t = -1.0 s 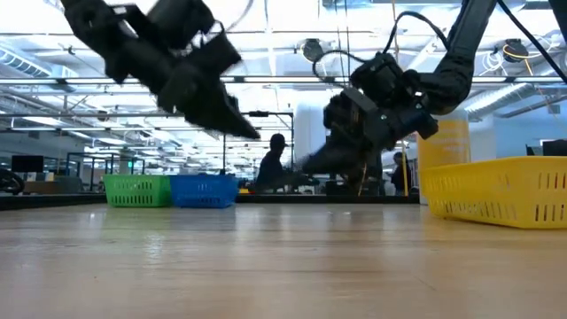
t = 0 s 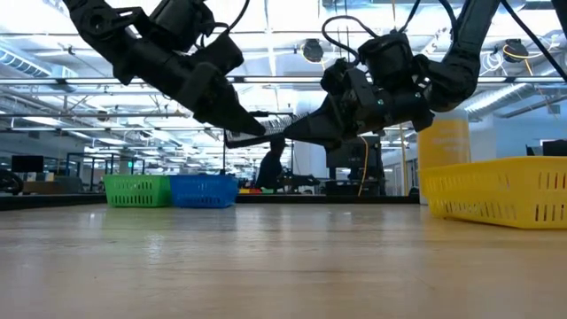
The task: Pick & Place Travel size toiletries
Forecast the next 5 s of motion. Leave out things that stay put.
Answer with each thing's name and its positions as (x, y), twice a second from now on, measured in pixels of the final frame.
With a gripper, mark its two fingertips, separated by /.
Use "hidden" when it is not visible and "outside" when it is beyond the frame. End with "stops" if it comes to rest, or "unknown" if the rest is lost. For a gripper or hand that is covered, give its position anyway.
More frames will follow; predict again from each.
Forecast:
robot's left gripper: (264, 131)/(264, 131) (202, 145)/(203, 145) (200, 171)/(204, 170) (223, 113)/(225, 107) (171, 56)/(171, 55) (158, 56)/(156, 55) (148, 52)/(146, 49) (134, 76)/(132, 74) (131, 75)/(128, 73) (132, 72)/(129, 70) (132, 69)/(129, 67)
robot's right gripper: (288, 130)/(288, 132) (301, 107)/(302, 116) (310, 93)/(310, 103) (323, 117)/(323, 124) (328, 115)/(327, 119) (328, 115)/(327, 119) (328, 115)/(327, 119) (327, 114)/(326, 118) (327, 114)/(326, 118) (327, 114)/(326, 118) (360, 101)/(358, 107)

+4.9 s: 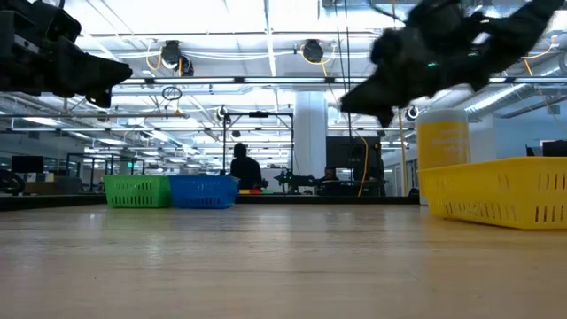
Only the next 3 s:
robot's right gripper: (337, 103)/(337, 108) (445, 95)/(437, 101) (475, 103)/(465, 109) (472, 83)/(462, 88) (469, 74)/(460, 80) stops

